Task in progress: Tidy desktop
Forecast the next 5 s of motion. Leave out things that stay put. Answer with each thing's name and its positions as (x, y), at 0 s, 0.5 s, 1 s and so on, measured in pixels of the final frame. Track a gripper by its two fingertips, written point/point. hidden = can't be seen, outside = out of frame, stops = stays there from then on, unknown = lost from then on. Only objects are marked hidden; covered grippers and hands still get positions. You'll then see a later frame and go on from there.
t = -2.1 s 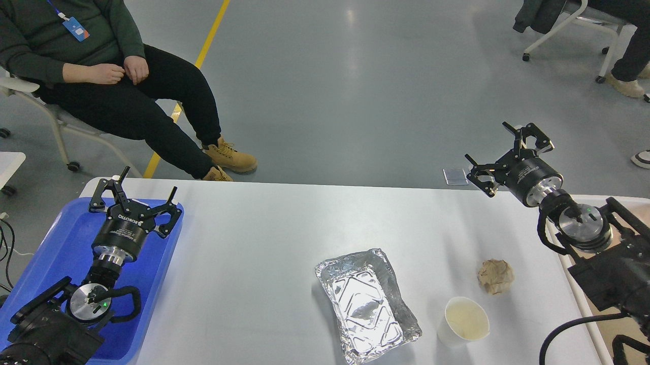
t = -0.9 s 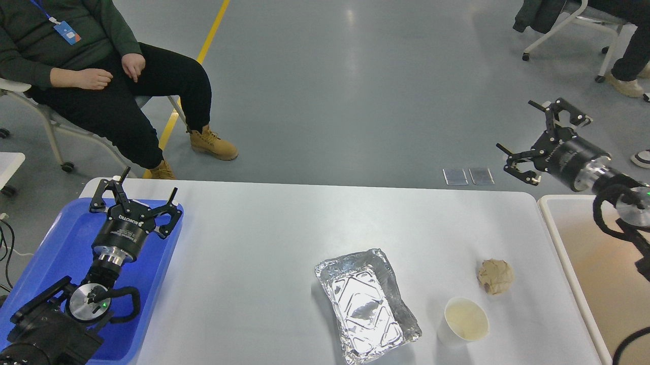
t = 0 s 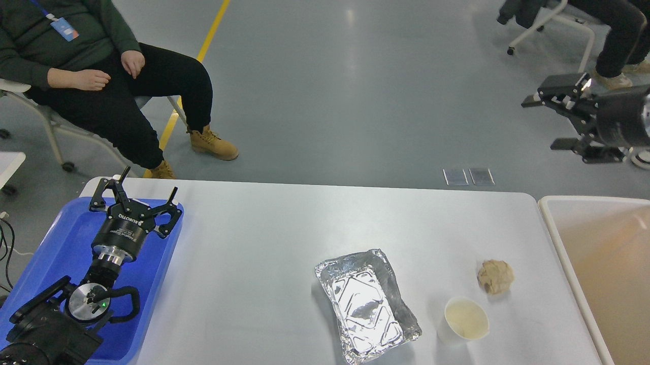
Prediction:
white paper cup: (463, 322) (463, 322) (463, 322) (463, 322) (463, 322) (463, 322) (463, 322) (463, 322) (464, 323) (468, 321) (482, 290)
robot's right gripper: (526, 96)/(552, 133) (507, 143)/(556, 158) (494, 201)/(550, 202) (497, 223)/(554, 221) (488, 250)/(539, 248) (478, 291)/(524, 289) (469, 310)/(512, 309) (463, 318)/(503, 317) (473, 321)/(473, 321) (472, 316)/(472, 316) (493, 279)/(493, 279)

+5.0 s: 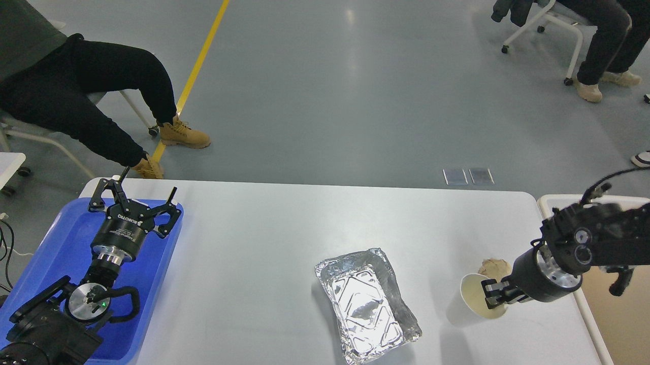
white paper cup: (477, 299) (524, 208) (572, 160) (640, 106) hidden hidden (646, 196) (644, 233) hidden hidden hidden
robot's right gripper: (489, 285)/(489, 285) (531, 197)/(531, 197) (591, 144)/(591, 144) outside outside outside outside outside outside outside outside

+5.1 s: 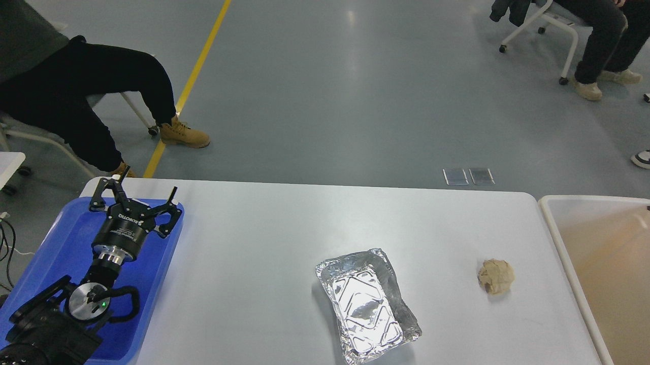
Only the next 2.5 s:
robot's right gripper: outside (631, 122)/(644, 166) (567, 117)/(599, 151) (510, 115)/(556, 135) (450, 174)/(505, 173) (426, 213)/(481, 205)

